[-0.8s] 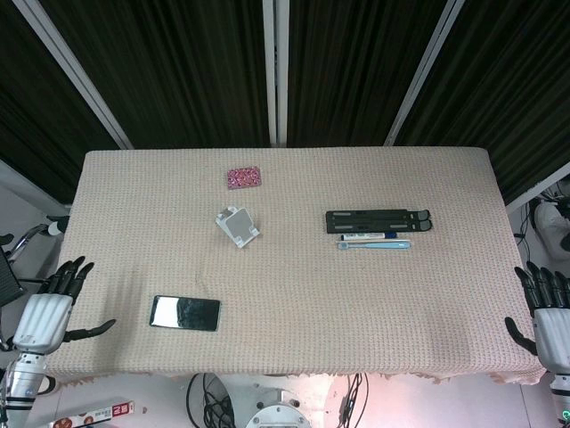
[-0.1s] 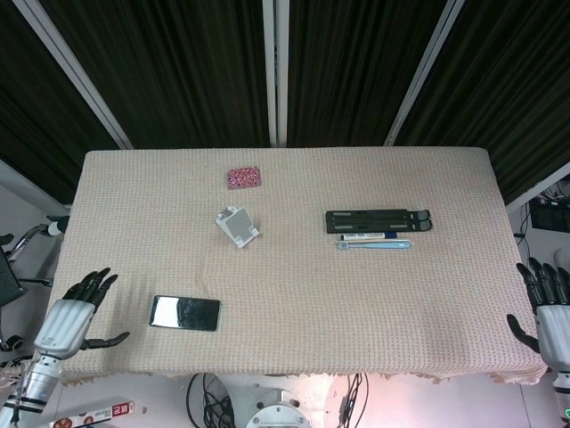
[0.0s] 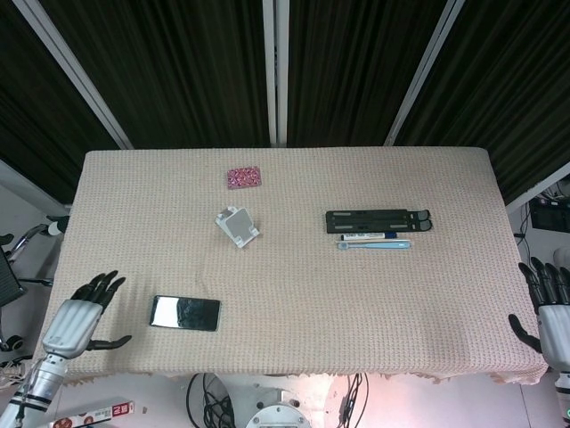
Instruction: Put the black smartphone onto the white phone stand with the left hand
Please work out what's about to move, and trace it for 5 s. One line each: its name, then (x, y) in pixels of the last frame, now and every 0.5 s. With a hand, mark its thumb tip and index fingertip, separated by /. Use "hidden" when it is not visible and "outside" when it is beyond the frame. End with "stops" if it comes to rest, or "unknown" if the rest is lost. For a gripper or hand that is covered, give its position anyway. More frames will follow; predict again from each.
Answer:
black smartphone: (185, 313) (185, 313) (185, 313) (185, 313) (186, 314) (187, 315) (190, 315) (189, 311) (185, 307) (182, 290) (188, 248)
left hand: (132, 336)/(125, 278) (149, 336)/(155, 286) (164, 336)/(180, 292) (171, 338)/(188, 295) (175, 335)/(191, 295) (179, 333)/(193, 295) (181, 330)/(195, 295) (181, 326)/(194, 292) (179, 324)/(191, 290) (175, 308)/(187, 273) (177, 265)/(197, 230)
right hand: (511, 315)/(520, 263) (515, 315)/(525, 263) (520, 314)/(533, 262) (518, 312)/(530, 259) (519, 312)/(531, 259) (519, 312)/(530, 260) (519, 312)/(530, 261) (519, 312)/(531, 261) (519, 312)/(530, 260) (522, 312)/(535, 260) (526, 313)/(540, 262)

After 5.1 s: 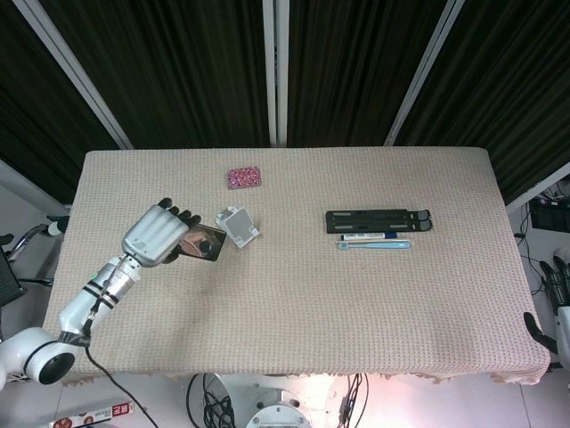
black smartphone: (190, 238) (221, 222) (231, 221) (238, 221) stops
left hand: (178, 255)/(199, 220) (207, 236)/(240, 210) (218, 232)/(252, 212) (226, 230)/(261, 213) (226, 231)/(261, 215) (227, 230)/(261, 215) (228, 230)/(262, 214) (225, 230)/(260, 214) (222, 229)/(261, 215) (221, 229)/(265, 212) (220, 228)/(268, 208)
right hand: (526, 313)/(541, 262) (530, 313)/(545, 262) (528, 311)/(543, 260) (528, 310)/(544, 260) (532, 312)/(548, 262) (533, 311)/(549, 261) (533, 309)/(549, 259) (534, 309)/(550, 259) stops

